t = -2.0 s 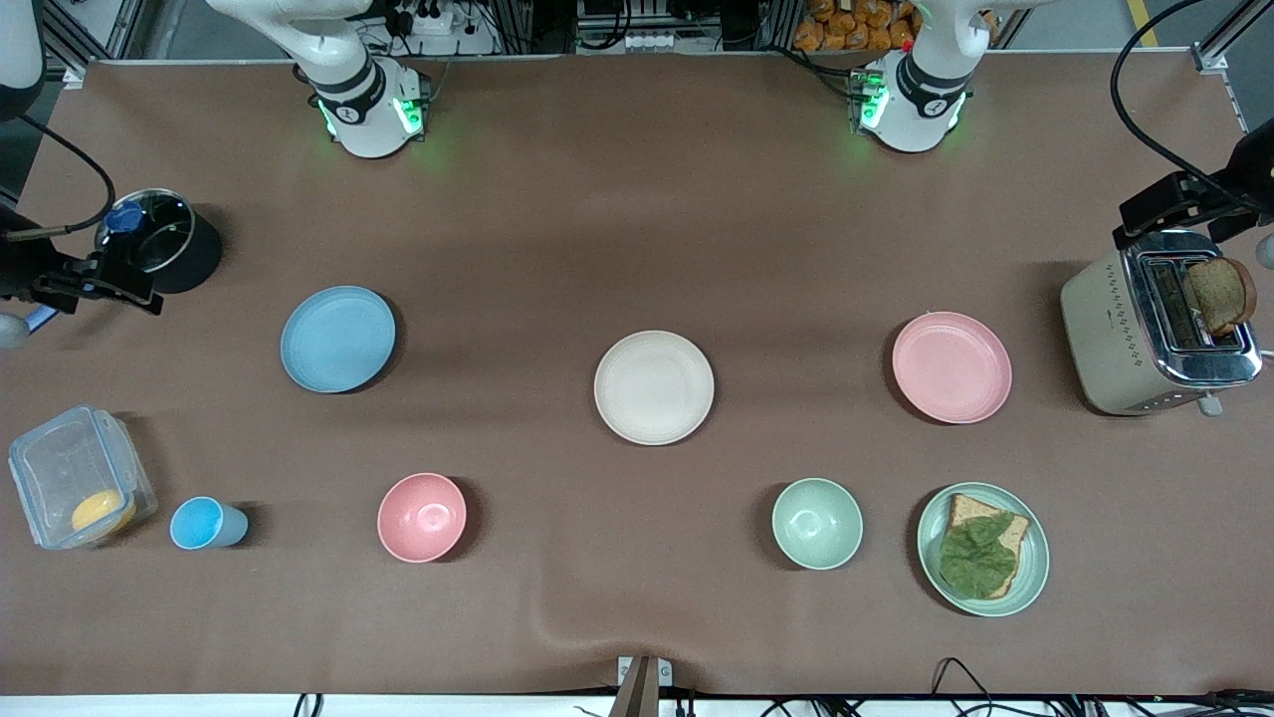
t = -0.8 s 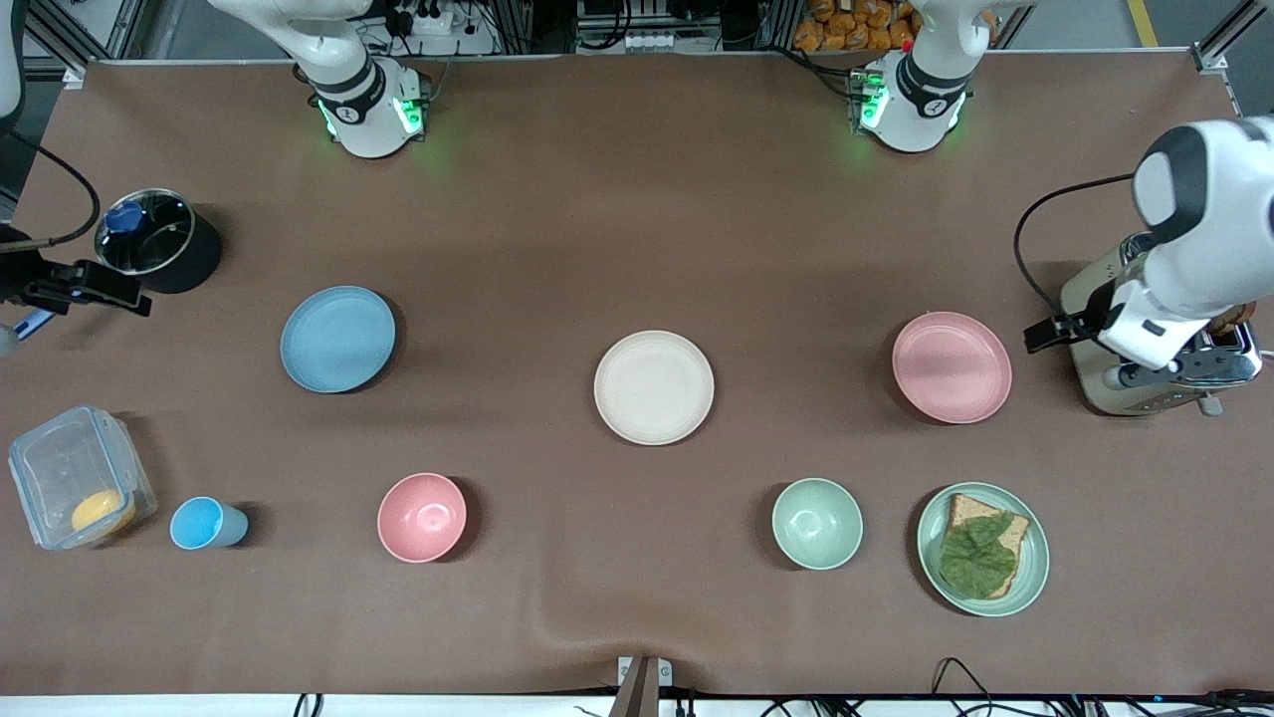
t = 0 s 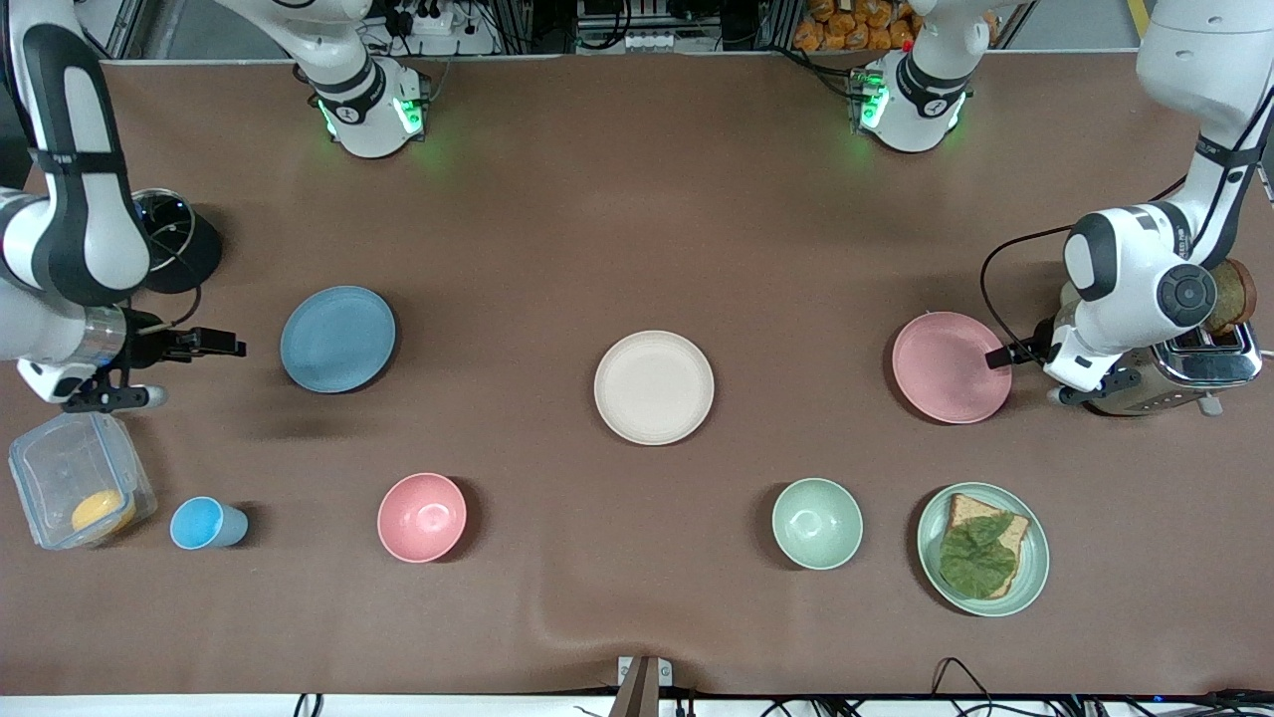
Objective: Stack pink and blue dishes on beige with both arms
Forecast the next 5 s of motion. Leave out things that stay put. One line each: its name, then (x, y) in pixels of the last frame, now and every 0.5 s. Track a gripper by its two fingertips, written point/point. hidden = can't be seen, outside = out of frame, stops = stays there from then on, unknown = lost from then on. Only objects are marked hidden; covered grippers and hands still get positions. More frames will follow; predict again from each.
pink plate: (952, 366) (952, 366) (956, 370) (909, 375) (844, 382) (778, 389) (701, 373) (674, 374) (664, 374) (655, 377) (655, 382)
blue plate: (338, 339) (338, 339) (338, 339) (339, 339) (341, 339) (342, 339) (333, 342) (330, 343) (330, 344) (340, 349) (379, 355)
robot's left gripper: (992, 364)/(1038, 350) (989, 364)/(1031, 351) (996, 361)/(1011, 357) (1003, 368)/(1008, 367) (976, 392)/(979, 392) (853, 390)/(855, 390) (750, 367)/(752, 367) (727, 373)/(729, 373) (719, 375)/(722, 376) (707, 376)/(709, 376) (708, 382)/(710, 382)
robot's right gripper: (192, 356)/(242, 350) (233, 359)/(270, 351) (252, 360)/(288, 350) (265, 358)/(300, 348) (292, 355)/(309, 346) (298, 356)/(299, 356) (285, 360)/(286, 359) (283, 361)/(284, 360) (282, 360)/(283, 360) (286, 363)/(287, 362) (325, 363)/(326, 362)

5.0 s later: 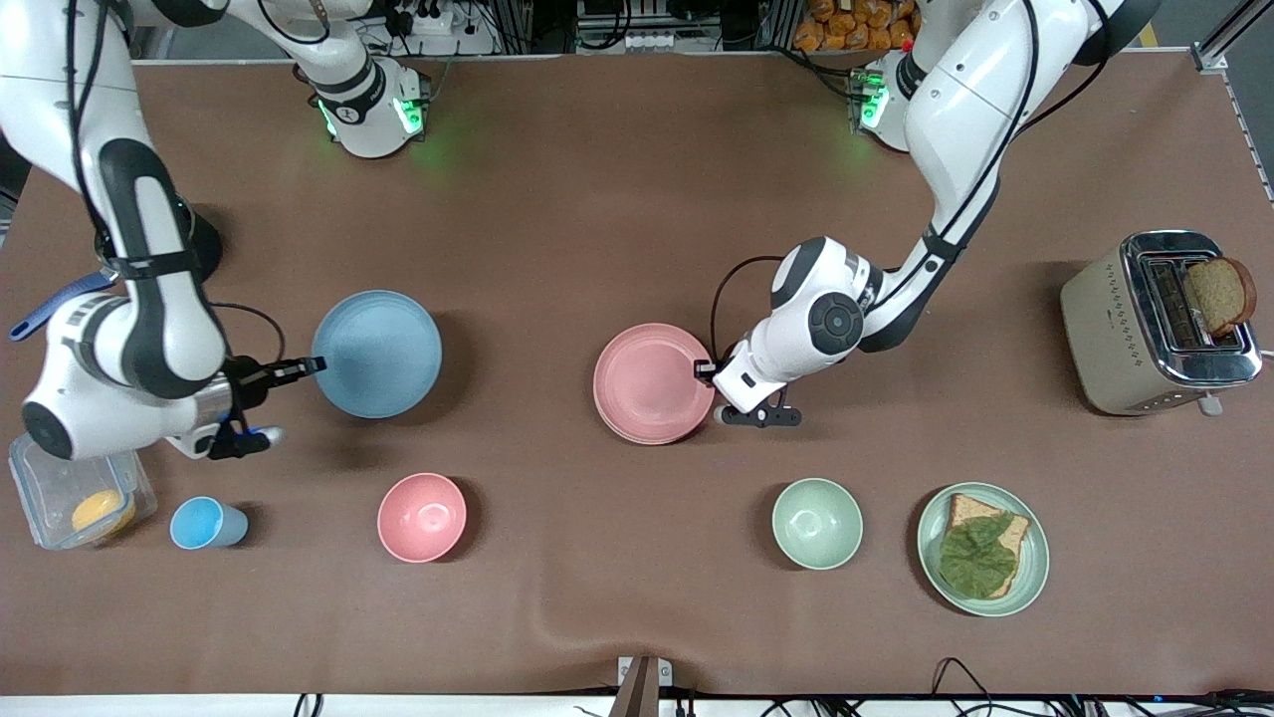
blue plate: (376, 354) (423, 355) (469, 356) (538, 360) (611, 360) (635, 368) (644, 376) (649, 382) stops
robot's left gripper: (708, 382)/(710, 382) (703, 385)/(707, 385) (731, 414)/(767, 414) (921, 365)/(992, 356) (1033, 309)/(1112, 288) (1043, 300)/(1122, 278) (1056, 291)/(1136, 269) (1095, 283)/(1175, 263) (1098, 284)/(1177, 264) (1110, 279)/(1192, 258) (1114, 274)/(1197, 253)
robot's right gripper: (321, 362)/(322, 362) (379, 362)/(381, 361) (397, 360)/(398, 360) (478, 357)/(479, 357) (558, 356)/(559, 356) (579, 363)/(580, 363) (587, 370)/(588, 370) (592, 374)/(594, 374) (587, 376)/(610, 377) (500, 380)/(546, 385) (309, 389)/(362, 394)

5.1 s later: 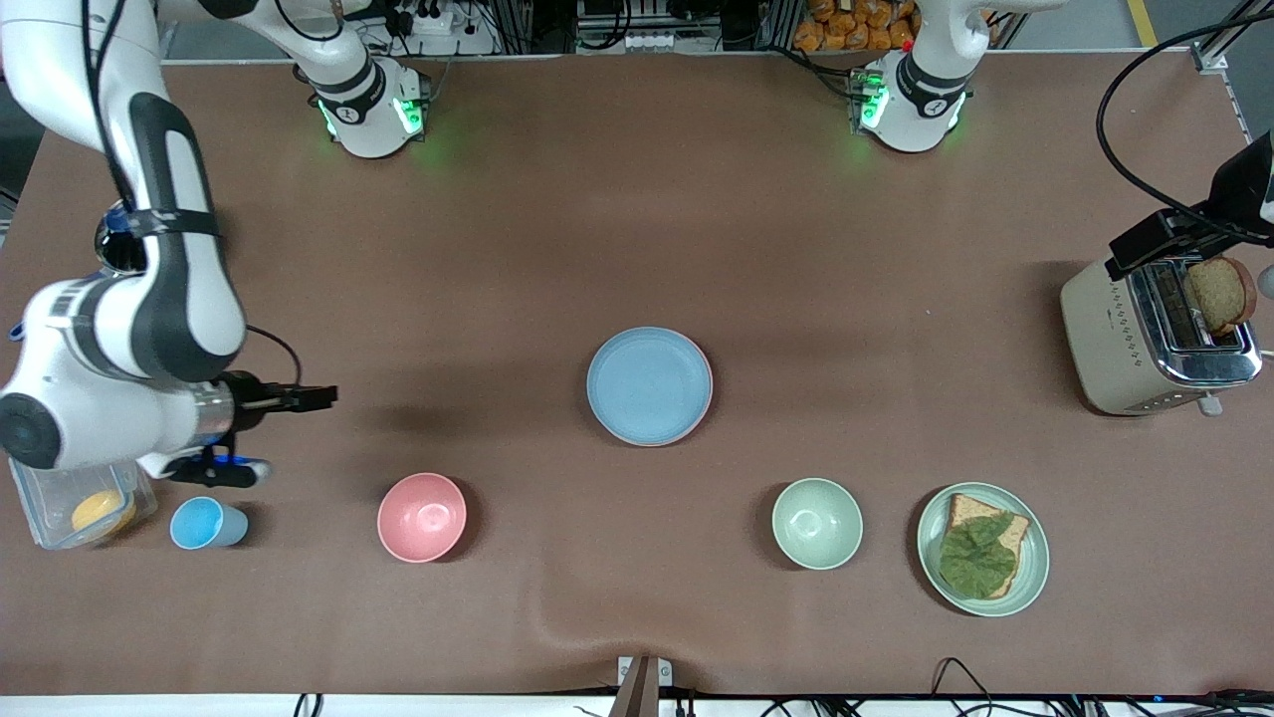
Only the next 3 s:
robot's right gripper: (278, 389)/(333, 393) (162, 350)/(228, 351) (91, 266)/(166, 268) (89, 280)/(164, 283) stops

